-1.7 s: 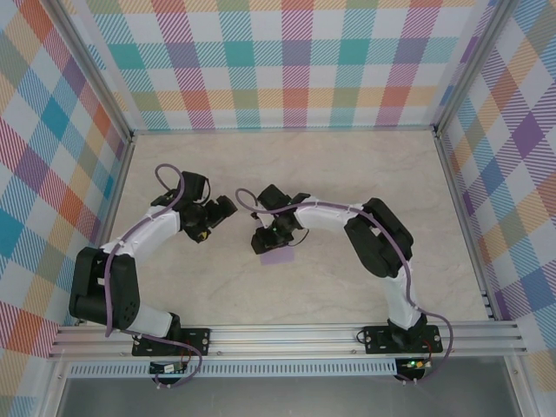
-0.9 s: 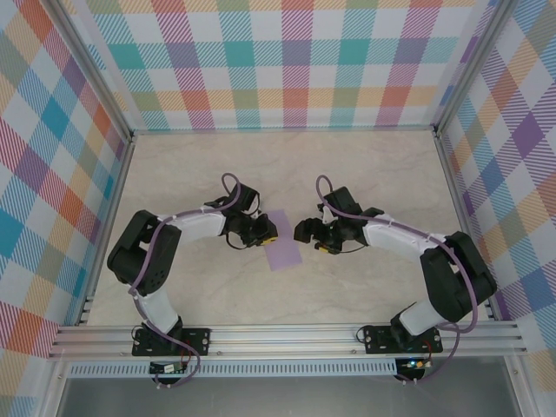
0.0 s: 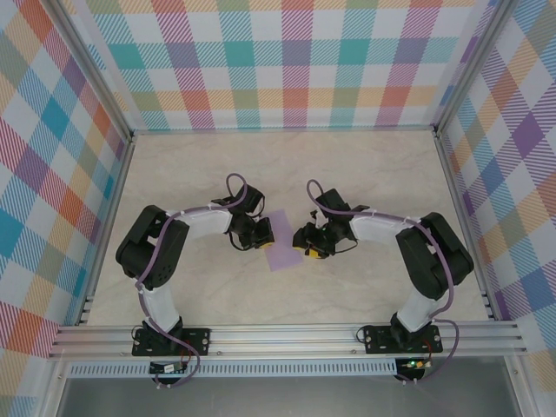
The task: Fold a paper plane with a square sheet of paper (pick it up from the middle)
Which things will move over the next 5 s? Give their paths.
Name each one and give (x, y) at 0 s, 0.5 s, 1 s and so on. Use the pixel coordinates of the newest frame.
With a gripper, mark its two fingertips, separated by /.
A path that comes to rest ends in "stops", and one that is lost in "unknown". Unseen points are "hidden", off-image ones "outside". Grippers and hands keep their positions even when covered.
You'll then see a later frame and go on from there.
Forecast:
robot's left gripper: (271, 244)/(271, 244) (271, 244)/(271, 244) (271, 244)/(271, 244) (271, 244)/(271, 244) (271, 244)/(271, 244) (266, 234)/(268, 234) (262, 231)/(262, 231) stops
robot's right gripper: (294, 248)/(305, 253) (291, 253)/(303, 257) (286, 255)/(297, 260) (285, 244)/(295, 249) (292, 254)/(296, 257) (293, 251)/(293, 251) (287, 250)/(287, 250) (272, 244)/(273, 244) stops

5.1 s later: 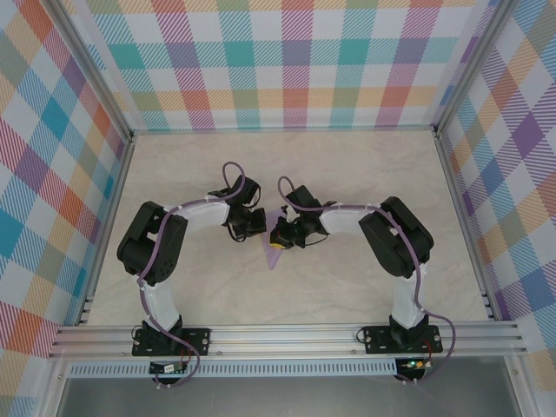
robot's left gripper: (262, 231)/(262, 231) (262, 231)/(262, 231) (262, 231)/(262, 231) (262, 231)/(262, 231) (264, 233)/(264, 232) (265, 233)/(265, 233) (265, 233)/(265, 233) (264, 233)/(265, 233) (245, 233)/(247, 232) (261, 237)/(261, 237) (265, 245)/(265, 245)

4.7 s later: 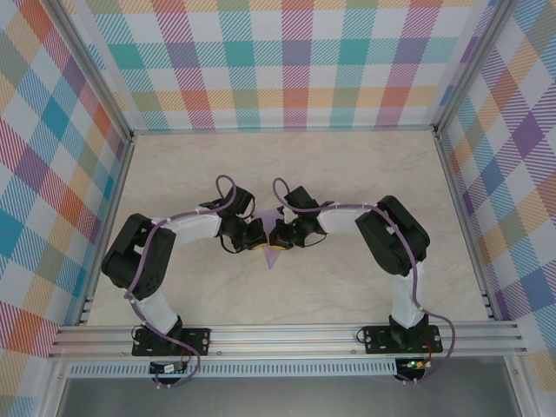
robot's right gripper: (270, 246)/(270, 246) (270, 246)/(270, 246) (270, 246)/(270, 246) (274, 247)/(274, 247) (292, 237)/(292, 237) (284, 232)/(284, 232) (280, 235)/(280, 235) (289, 226)/(289, 226) (271, 252)/(271, 252) (271, 260)/(271, 260) (270, 262)/(270, 262)

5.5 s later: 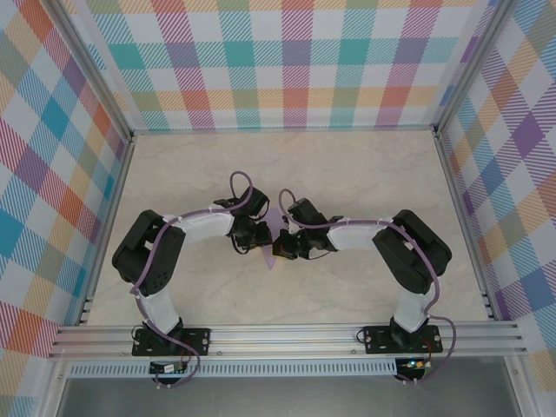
robot's right gripper: (273, 253)/(273, 253) (277, 247)/(277, 247) (276, 246)/(276, 247) (272, 253)/(273, 253) (271, 252)/(272, 253) (269, 256)/(269, 256) (271, 258)/(271, 258) (271, 259)/(271, 259) (270, 261)/(270, 261) (270, 262)/(270, 262) (267, 265)/(267, 265)

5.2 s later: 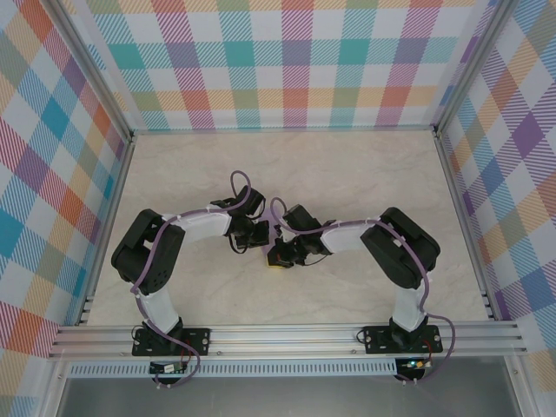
robot's left gripper: (264, 243)/(264, 243) (265, 242)/(265, 242) (265, 241)/(265, 241) (263, 240)/(266, 239) (259, 236)/(261, 235) (274, 252)/(274, 252) (271, 258)/(271, 258) (270, 259)/(270, 259) (269, 259)/(269, 259) (269, 260)/(269, 260) (265, 248)/(266, 248)
robot's right gripper: (268, 264)/(268, 264) (276, 241)/(277, 241) (276, 246)/(276, 246) (276, 247)/(276, 247) (276, 247)/(276, 247) (276, 247)/(276, 247) (276, 247)/(276, 247) (272, 248)/(273, 248) (275, 245)/(275, 245) (290, 219)/(290, 219) (294, 218)/(300, 221)

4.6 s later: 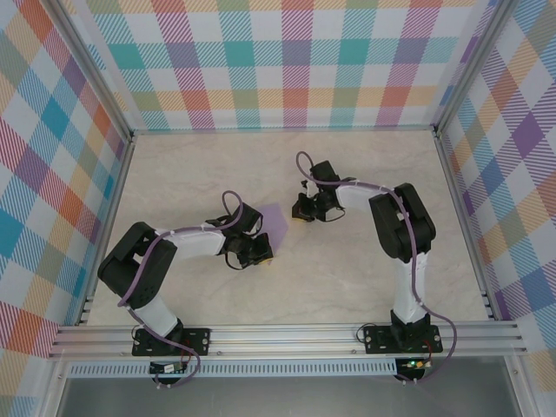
purple paper sheet: (270, 228) (270, 228) (270, 228) (270, 228) (270, 228) (273, 224) (280, 221) (301, 223) (301, 228) (298, 231) (296, 233)
robot's left gripper: (270, 259)/(270, 259) (266, 241)/(267, 241) (263, 242)/(263, 242) (263, 243)/(263, 243) (263, 242)/(263, 242) (260, 243)/(260, 243) (245, 227)/(266, 222) (248, 228)/(271, 225) (263, 232)/(284, 238) (277, 238)/(291, 250) (287, 244)/(293, 251)
robot's right gripper: (293, 217)/(293, 217) (293, 224)/(300, 228) (282, 230)/(290, 235) (281, 229)/(289, 234) (277, 230)/(283, 233) (275, 233)/(277, 234) (287, 220)/(287, 220) (301, 225)/(301, 225) (304, 229)/(304, 229) (303, 234)/(303, 234) (302, 235)/(302, 235)

